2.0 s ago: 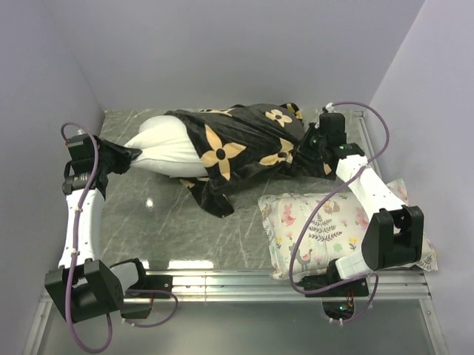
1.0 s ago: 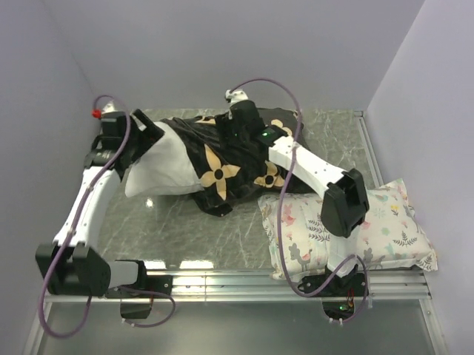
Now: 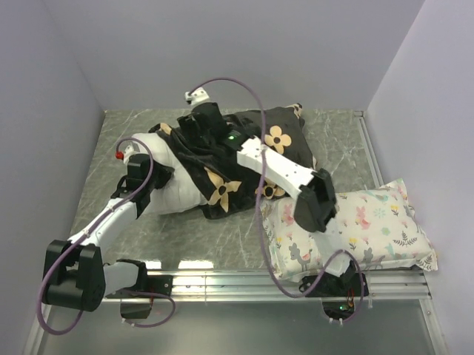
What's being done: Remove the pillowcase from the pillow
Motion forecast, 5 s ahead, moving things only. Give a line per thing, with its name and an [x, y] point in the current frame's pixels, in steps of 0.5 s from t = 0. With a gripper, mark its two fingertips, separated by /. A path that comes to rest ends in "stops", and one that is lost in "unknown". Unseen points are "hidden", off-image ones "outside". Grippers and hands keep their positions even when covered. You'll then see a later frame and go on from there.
white pillow: [219, 163] [219, 163] [224, 165] [216, 165] [213, 166] [212, 165] [203, 167] [214, 177] [215, 176] [215, 170] [209, 164]
black pillowcase with tan flowers: [241, 159] [244, 159] [263, 163] [258, 163] [252, 162] [250, 161] [246, 156] [248, 167] [248, 166] [247, 159] [241, 156]
robot's left gripper: [174, 170]/[174, 170] [173, 173]/[173, 173] [170, 173]/[170, 173] [157, 168]/[157, 168] [157, 165]/[157, 165] [156, 164]/[156, 164] [143, 148]/[144, 147] [131, 137]/[151, 122] [154, 186]/[170, 168] [168, 186]/[181, 172] [166, 168]/[166, 168]
robot's right gripper: [189, 135]/[210, 125] [215, 131]/[215, 131] [270, 122]/[270, 122] [242, 131]/[261, 130] [260, 169]/[283, 165] [266, 191]/[266, 191] [262, 127]/[262, 127] [244, 130]/[244, 130] [235, 117]/[256, 117] [235, 168]/[255, 163] [253, 157]/[253, 157]

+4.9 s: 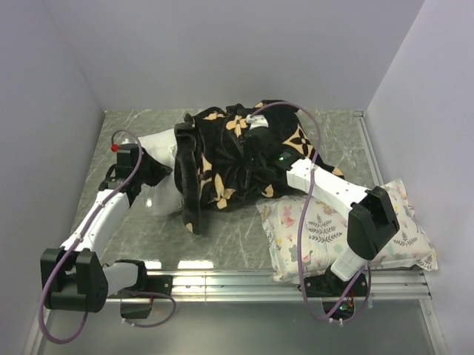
white pillow: [213, 164] [183, 163] [183, 163] [185, 164] [183, 167] [188, 168] [189, 167] [192, 163] [193, 160] [189, 160] [179, 165]
black pillowcase with tan flowers: [244, 157] [225, 150] [221, 153] [217, 154] [224, 155] [236, 161] [237, 162] [237, 161] [235, 160] [237, 155] [249, 150]
robot's left gripper: [169, 169]/[170, 169] [125, 172]/[125, 172] [126, 168]/[126, 168] [130, 172]/[131, 172] [130, 171]/[130, 171] [132, 173]/[133, 172] [139, 161]/[161, 146] [173, 174]/[175, 173] [174, 170]/[174, 170] [154, 155]/[154, 155] [141, 149]/[143, 147]
robot's right gripper: [249, 160]/[249, 159] [287, 150]/[287, 150] [246, 143]/[266, 139] [200, 127]/[220, 118] [230, 124]/[230, 124] [274, 127]/[274, 127] [261, 135]/[267, 136] [254, 138]/[274, 139] [241, 177]/[263, 174] [278, 157]/[278, 157] [289, 146]/[289, 146]

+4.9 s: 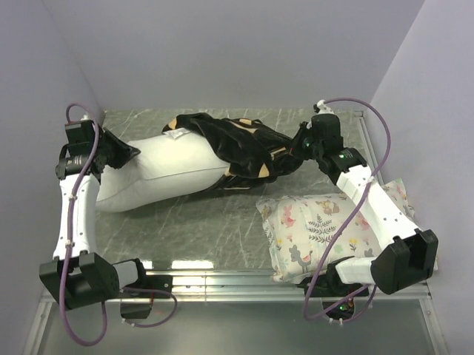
white pillow: [176, 166] [190, 161] [193, 158] [193, 154] [182, 161] [176, 162] [177, 159] [178, 155] [180, 153] [182, 151] [184, 150]
black pillowcase with tan flowers: [244, 149] [267, 150] [275, 152] [273, 153] [249, 159] [236, 158] [237, 156] stops
robot's left gripper: [137, 150]/[137, 150] [150, 129]/[172, 121] [184, 165]/[212, 165] [195, 158]/[195, 158] [188, 122]/[188, 122] [174, 136]/[177, 135] [174, 132]/[191, 122] [169, 130]/[187, 119] [164, 174]/[183, 160] [168, 157]/[168, 157] [155, 166]/[171, 150]
robot's right gripper: [289, 146]/[289, 146] [285, 133]/[285, 133] [284, 122]/[284, 122] [285, 124]/[285, 124] [282, 103]/[288, 103] [246, 119]/[268, 117] [233, 141]/[256, 137] [209, 164]/[227, 159] [220, 157]/[220, 157] [236, 150]/[236, 150] [242, 150]/[242, 150]

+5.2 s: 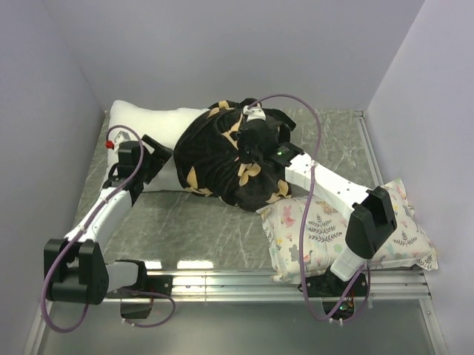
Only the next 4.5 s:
white pillow: [184, 150] [185, 150] [177, 153] [174, 155] [174, 156] [173, 164] [173, 177] [175, 177] [184, 177] [196, 177]
black pillowcase with tan flowers: [235, 155] [239, 153] [241, 154] [235, 159] [243, 156] [268, 145] [284, 153] [317, 149] [324, 156] [314, 170]
robot's left gripper: [157, 168]/[171, 150] [161, 152]/[161, 152] [135, 156]/[135, 156] [135, 159]/[135, 159] [136, 155]/[136, 155] [119, 152]/[119, 152] [115, 153]/[119, 145] [122, 152]/[122, 152] [139, 151]/[140, 150] [145, 155]/[159, 144]
robot's right gripper: [242, 152]/[242, 152] [261, 146]/[261, 146] [283, 140]/[284, 140] [234, 167]/[257, 163] [245, 177]/[247, 177] [305, 145]/[305, 145] [312, 132]/[312, 132] [351, 98]/[352, 98] [320, 125]/[321, 126] [302, 130]/[324, 139]

